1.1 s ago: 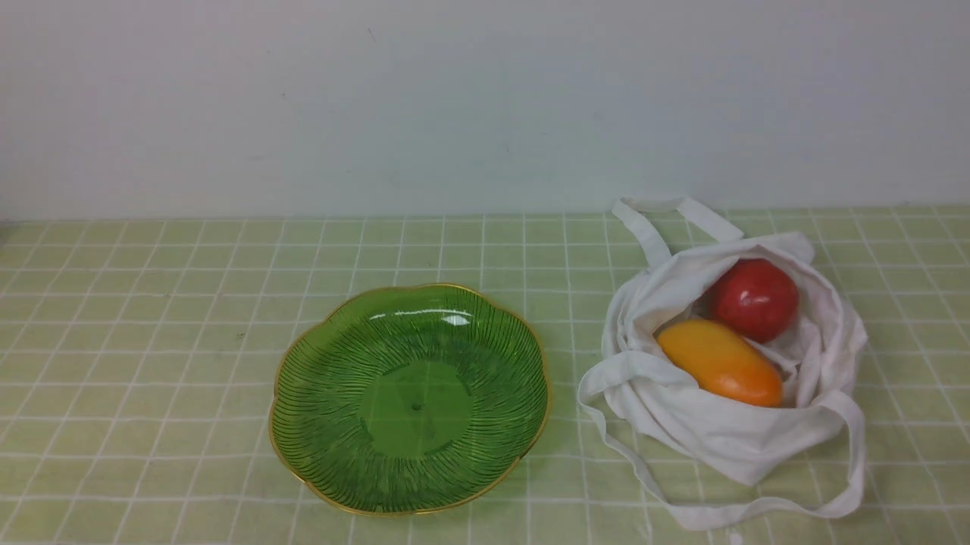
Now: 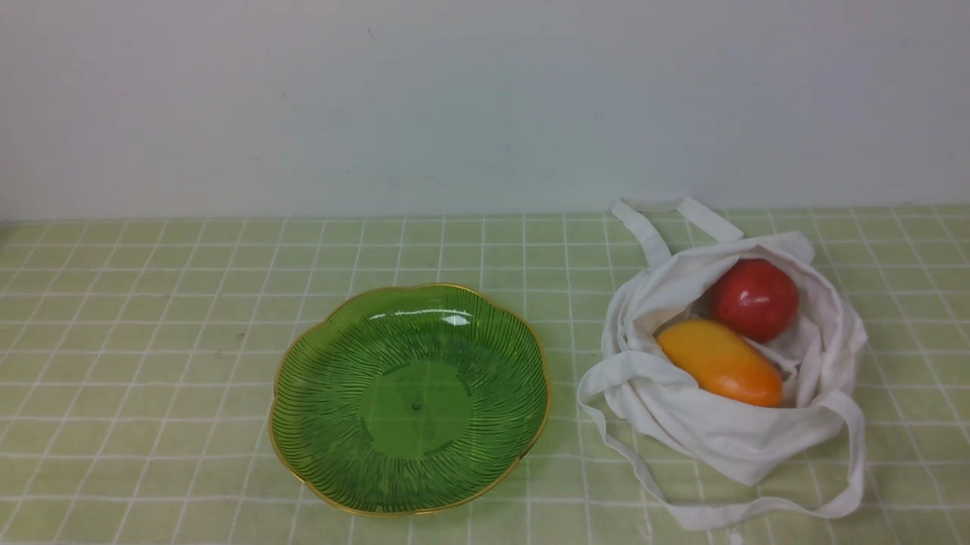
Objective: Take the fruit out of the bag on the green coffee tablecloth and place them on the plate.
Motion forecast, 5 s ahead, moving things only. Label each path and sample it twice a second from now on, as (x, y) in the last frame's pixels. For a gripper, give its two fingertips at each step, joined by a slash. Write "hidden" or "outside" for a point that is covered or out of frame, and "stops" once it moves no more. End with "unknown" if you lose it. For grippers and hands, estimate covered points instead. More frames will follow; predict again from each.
orange-yellow mango: (720, 363) (720, 363) (720, 363) (720, 363) (720, 363) (720, 363) (720, 363) (730, 347) (685, 338) (529, 343) (427, 357)
robot's right gripper: outside outside outside outside (779, 348)/(794, 345) (706, 316)/(769, 295) (689, 369)/(752, 352) (692, 374)/(746, 360) (741, 328)/(800, 305) (558, 294)/(614, 283) (400, 378)/(453, 344)

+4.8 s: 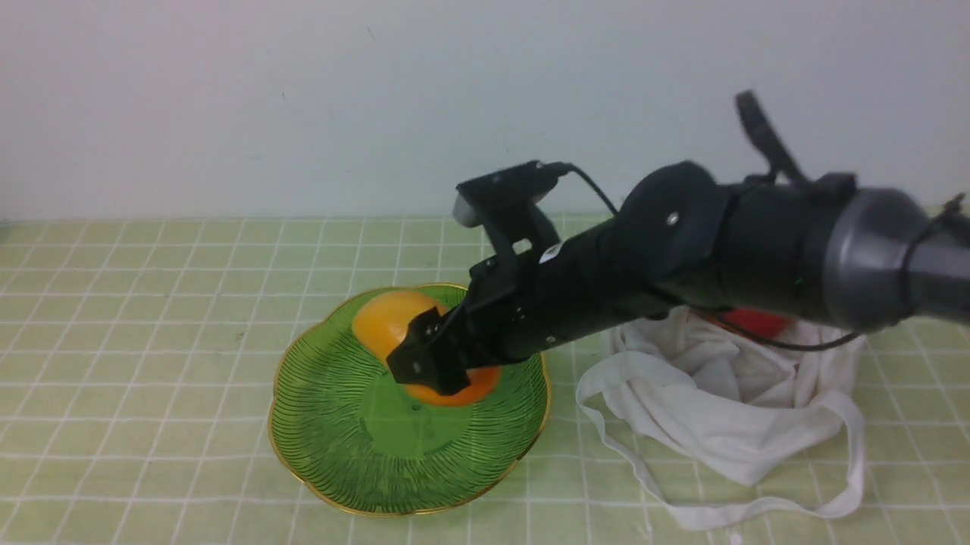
orange-yellow mango: (426, 347) (429, 377) (464, 363) (467, 355) (470, 348) stops
robot's right gripper: (408, 360)/(461, 330) (408, 373)/(467, 328) (535, 252)/(566, 223) (926, 183)/(926, 183) outside outside outside outside outside outside outside

